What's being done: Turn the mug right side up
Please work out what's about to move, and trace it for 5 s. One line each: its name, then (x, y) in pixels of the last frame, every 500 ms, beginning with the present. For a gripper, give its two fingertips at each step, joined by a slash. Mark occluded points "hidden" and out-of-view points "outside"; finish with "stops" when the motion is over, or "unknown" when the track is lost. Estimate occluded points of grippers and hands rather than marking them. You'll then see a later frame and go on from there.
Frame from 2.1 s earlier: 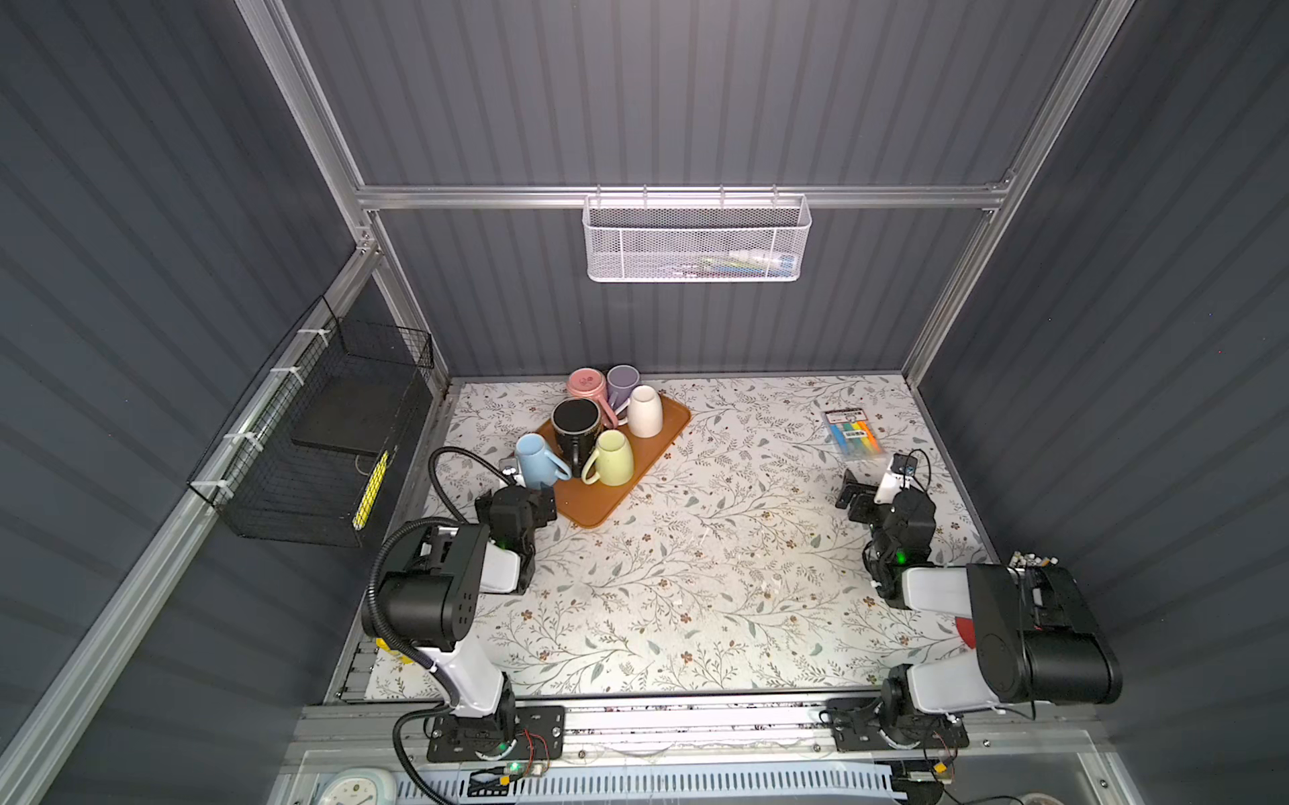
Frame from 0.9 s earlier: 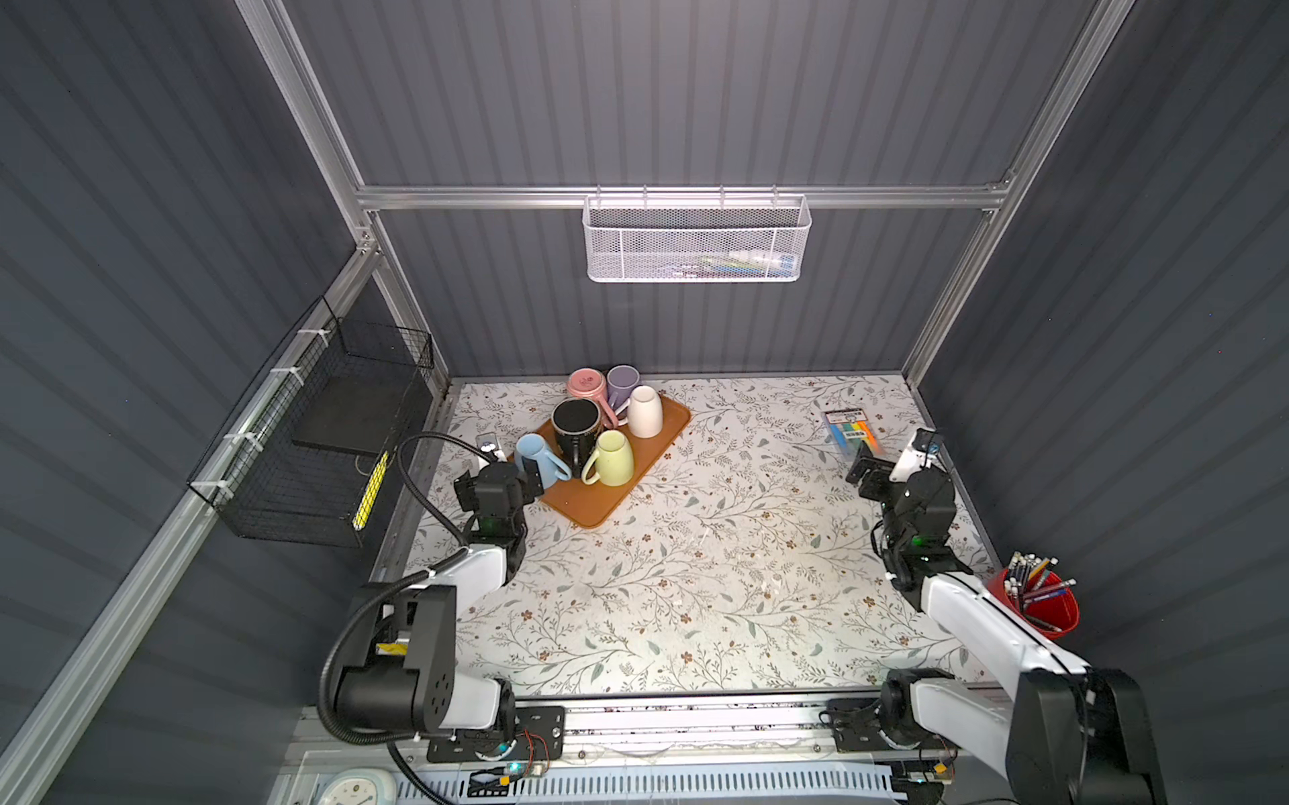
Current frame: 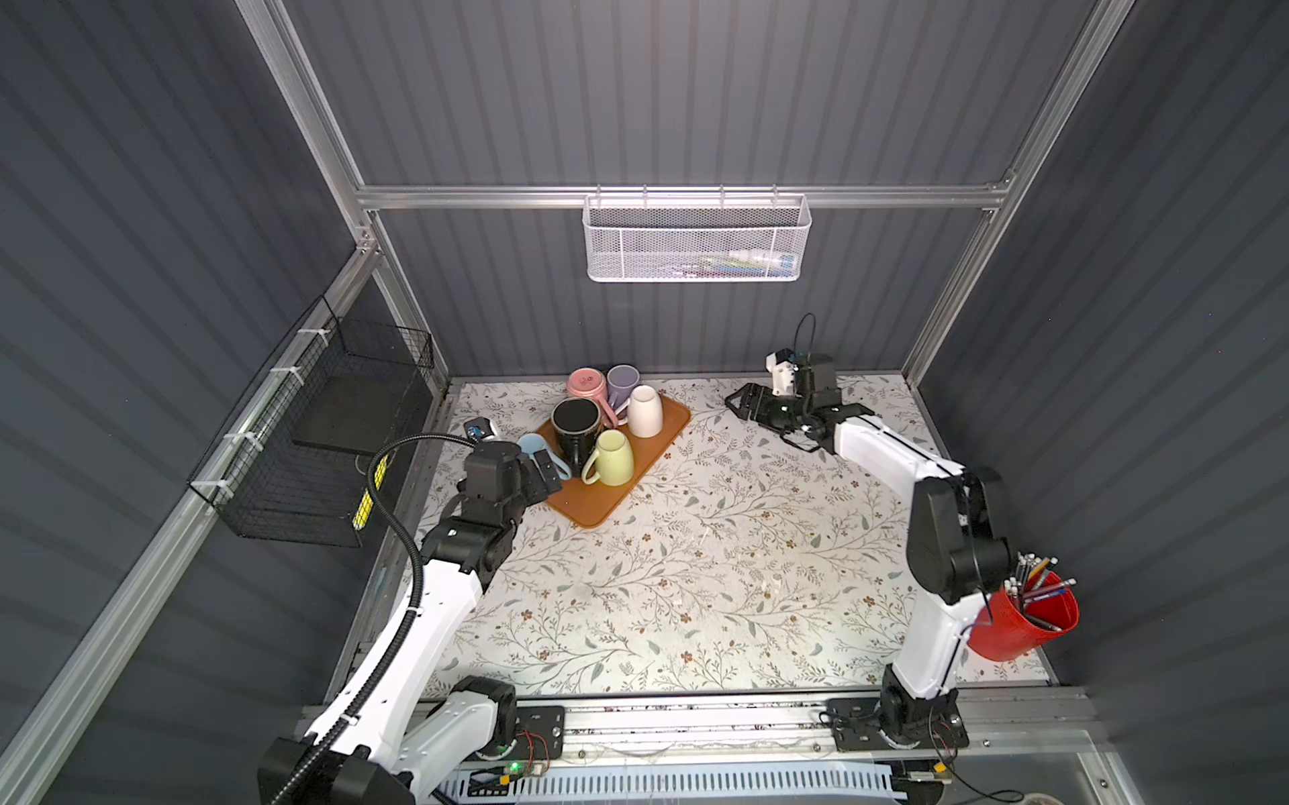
light green mug: (612, 459) (612, 459) (612, 459) (612, 459) (612, 459) (612, 460) (614, 472) (614, 484) stops
white mug: (642, 413) (642, 413) (642, 413) (642, 413) (642, 413) (644, 414) (653, 425) (662, 441) stops
pink mug: (590, 396) (590, 396) (590, 396) (590, 396) (590, 396) (591, 396) (601, 405) (610, 414) stops
purple mug: (622, 388) (622, 388) (622, 388) (622, 388) (622, 388) (624, 390) (635, 400) (647, 413) stops
robot's left gripper: (493, 476)/(546, 457) (502, 494)/(553, 474) (507, 496)/(557, 477) (510, 501)/(559, 481) (510, 502)/(560, 483) (509, 508)/(558, 488) (509, 520)/(558, 499) (514, 539)/(554, 518) (517, 564)/(551, 545) (527, 573)/(558, 555) (531, 568)/(562, 550)
robot's right gripper: (725, 402)/(750, 412) (695, 416)/(713, 432) (677, 411)/(691, 427) (677, 410)/(686, 422) (682, 418)/(686, 422) (684, 421)/(686, 422) (695, 439)/(696, 440) (710, 463)/(711, 464) (709, 481)/(723, 488) (704, 444)/(720, 453) (700, 448)/(713, 455)

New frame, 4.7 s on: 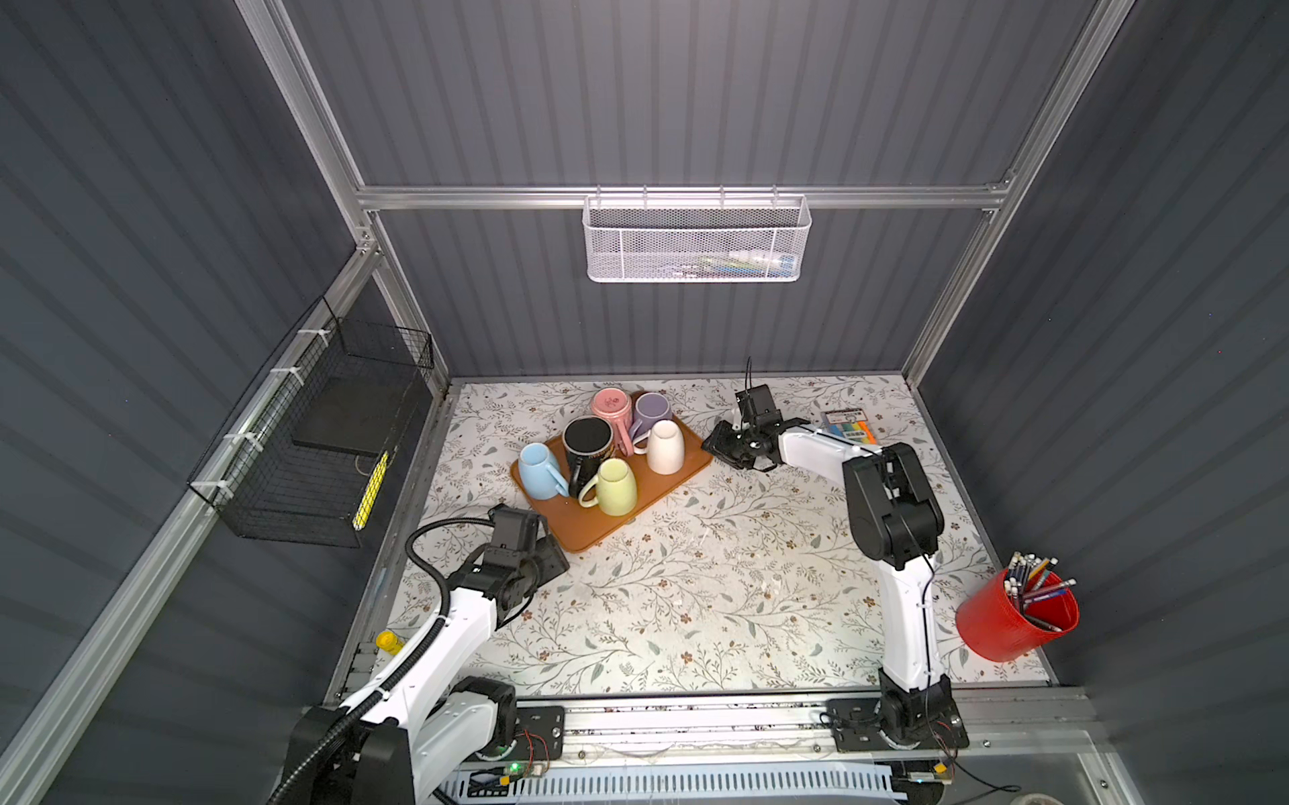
brown tray: (610, 471) (610, 471) (608, 469) (619, 480) (631, 491) stops
black mug: (588, 447) (588, 447) (586, 447) (596, 456) (607, 465) stops
light green mug: (614, 487) (614, 487) (612, 485) (616, 500) (621, 514) stops
white mug: (665, 447) (665, 447) (663, 445) (674, 464) (685, 484) (691, 495) stops
pink mug: (612, 417) (612, 417) (610, 417) (626, 429) (643, 441) stops
purple mug: (651, 417) (651, 417) (648, 415) (665, 431) (683, 450) (691, 459) stops
robot's left gripper: (530, 570)/(561, 552) (531, 566)/(563, 548) (531, 566)/(563, 548) (530, 564)/(562, 546) (532, 563)/(558, 548) (541, 567)/(561, 556) (546, 565)/(559, 558) (548, 551)/(559, 544) (552, 542)/(559, 539) stops
robot's right gripper: (701, 446)/(716, 454) (701, 449)/(710, 454) (705, 454)/(708, 455) (715, 473)/(717, 474) (735, 505)/(737, 506) (754, 534)/(755, 535) (739, 487)/(753, 492) (726, 485)/(736, 488) (717, 495)/(724, 497) (725, 483)/(739, 487) (730, 485)/(746, 489)

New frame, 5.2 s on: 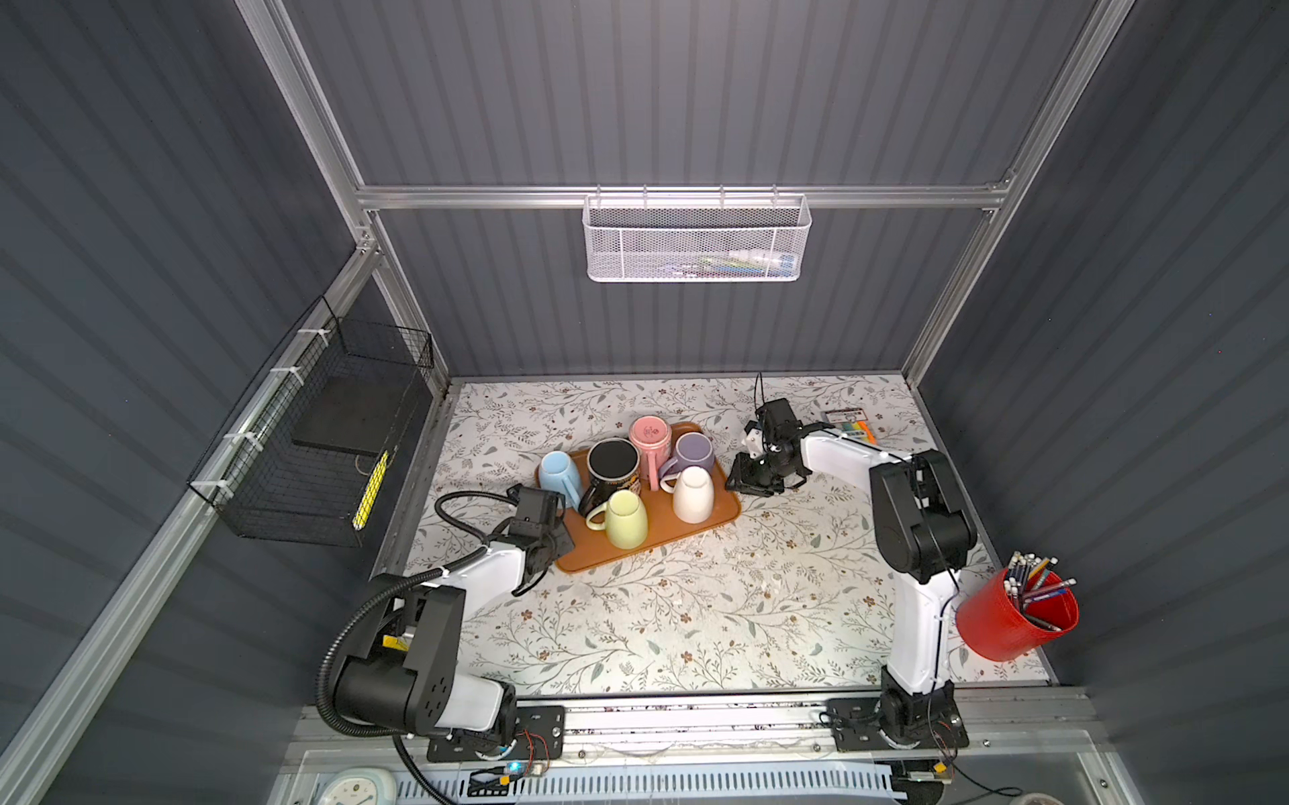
brown tray: (638, 495) (638, 495) (648, 502) (661, 513) (683, 529) (692, 538) stops
light blue mug: (560, 479) (560, 479) (569, 481) (583, 485) (604, 497) (612, 507) (609, 515) stops
black mug: (612, 469) (612, 469) (621, 475) (636, 484) (659, 499) (668, 506) (667, 513) stops
light green mug: (624, 519) (624, 519) (629, 526) (638, 537) (657, 555) (669, 565) (669, 573) stops
white mug: (691, 495) (691, 495) (699, 505) (712, 520) (734, 543) (745, 552) stops
pink mug: (651, 447) (651, 447) (662, 454) (678, 465) (703, 483) (713, 490) stops
purple mug: (691, 459) (691, 459) (702, 468) (719, 482) (744, 503) (753, 510) stops
robot's left gripper: (553, 541)/(555, 540) (553, 541)/(555, 540) (554, 542)/(556, 541) (567, 546)/(570, 545) (584, 557)/(587, 557) (593, 570)/(595, 569) (592, 578)/(594, 578) (585, 564)/(605, 560) (587, 544)/(614, 539) (592, 543)/(624, 537) (594, 538)/(626, 532)
robot's right gripper: (725, 488)/(739, 491) (727, 491)/(729, 491) (732, 498)/(734, 498) (753, 524)/(755, 525) (777, 551)/(779, 551) (789, 558)/(791, 558) (783, 559)/(793, 561) (780, 562)/(798, 565) (790, 549)/(810, 553) (794, 539)/(815, 542) (791, 539)/(811, 541)

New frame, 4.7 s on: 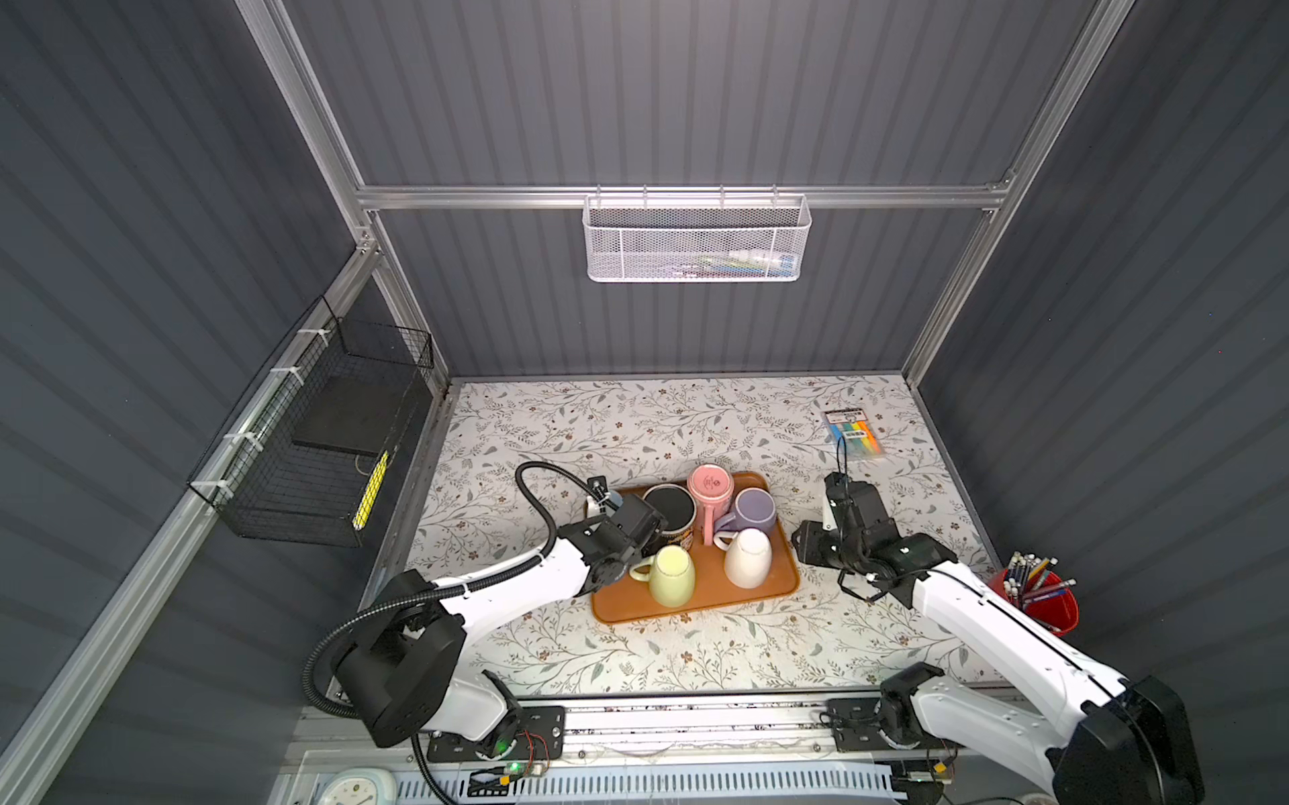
robot's right gripper: (793, 538)/(814, 541) (789, 537)/(809, 539) (777, 533)/(797, 535) (772, 532)/(792, 534) (768, 529)/(788, 531) (766, 528)/(786, 529) (764, 527)/(784, 528) stops

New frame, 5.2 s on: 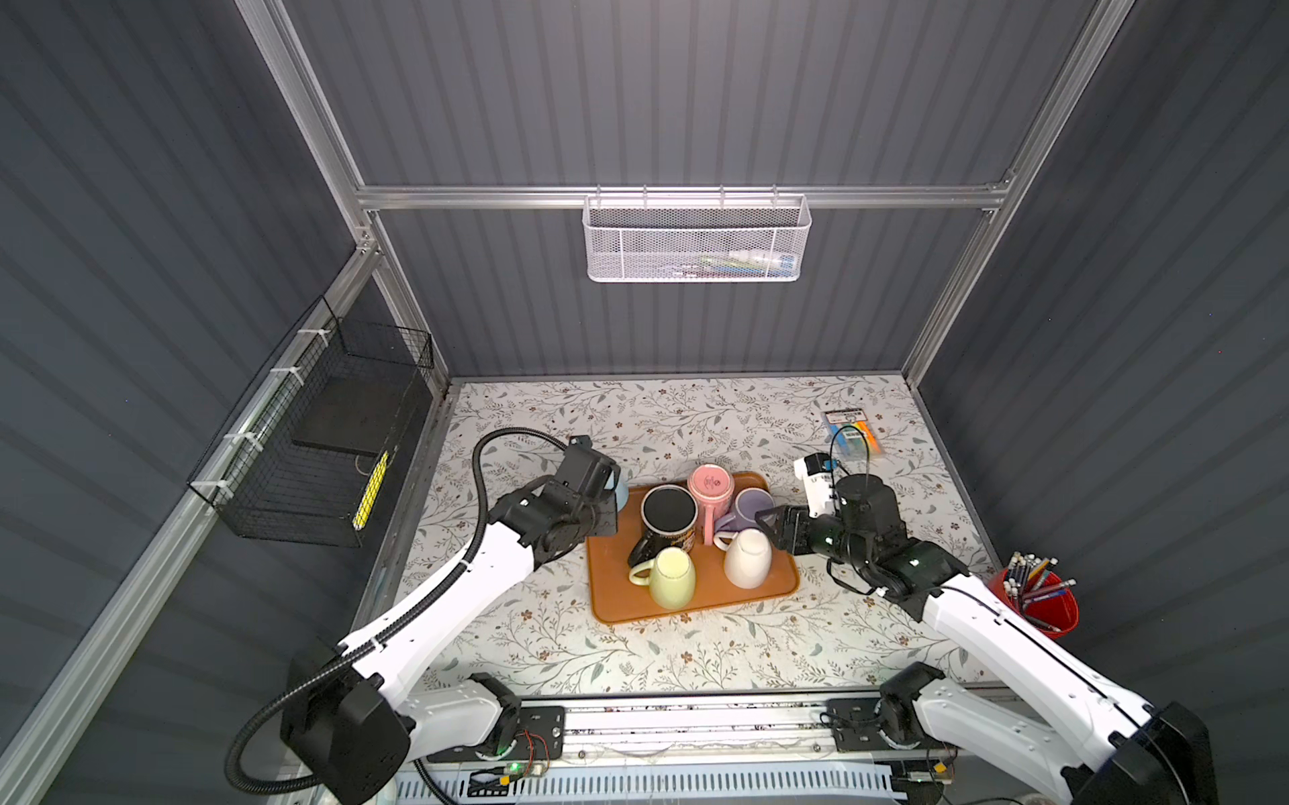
light blue mug: (604, 491) (615, 458) (646, 431) (680, 405) (697, 389) (708, 371) (713, 373) (713, 374) (711, 376) (715, 379) (725, 387)
robot's left gripper: (595, 508)/(602, 507) (603, 482)/(610, 481) (642, 455)/(648, 455) (676, 432)/(681, 432) (694, 417)/(698, 418) (704, 401)/(708, 402) (712, 398)/(716, 398) (709, 405)/(712, 406) (707, 408)/(710, 408) (701, 415)/(715, 419) (664, 428)/(697, 437)
robot's right gripper: (757, 515)/(778, 514) (744, 505)/(759, 500) (741, 491)/(747, 482) (733, 468)/(732, 461) (723, 436)/(720, 431) (721, 419)/(717, 415) (719, 410)/(714, 409) (720, 408)/(716, 407) (718, 410)/(716, 409) (725, 408)/(723, 408) (734, 418)/(735, 418)

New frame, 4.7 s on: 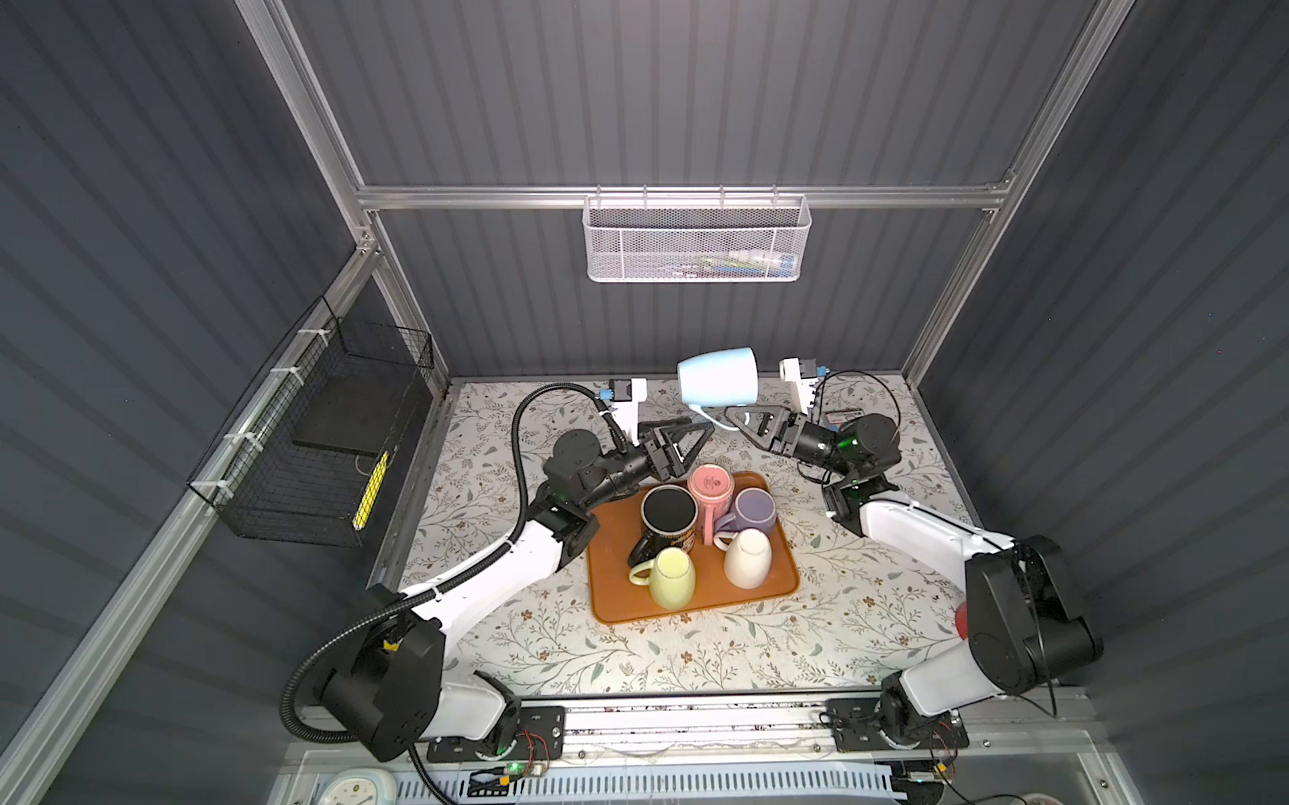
light blue mug: (717, 380) (731, 391) (746, 396) (762, 398) (763, 403) (765, 408) (766, 413) (767, 417) stops
robot's left gripper: (693, 422)/(713, 427) (644, 442)/(683, 451) (605, 495)/(652, 499) (580, 519)/(633, 523) (575, 518)/(628, 523) (576, 526)/(627, 530) (577, 523)/(629, 528) (577, 524)/(628, 527) (578, 526)/(629, 529) (581, 520)/(628, 525) (590, 519)/(632, 528)
robot's right gripper: (726, 411)/(725, 411) (738, 422)/(739, 422) (750, 422)/(755, 423) (767, 424)/(774, 424) (775, 429)/(782, 429) (766, 426)/(773, 425) (772, 436)/(779, 436) (776, 437)/(782, 437) (774, 442)/(780, 442) (768, 443)/(789, 441) (774, 442)/(802, 441)

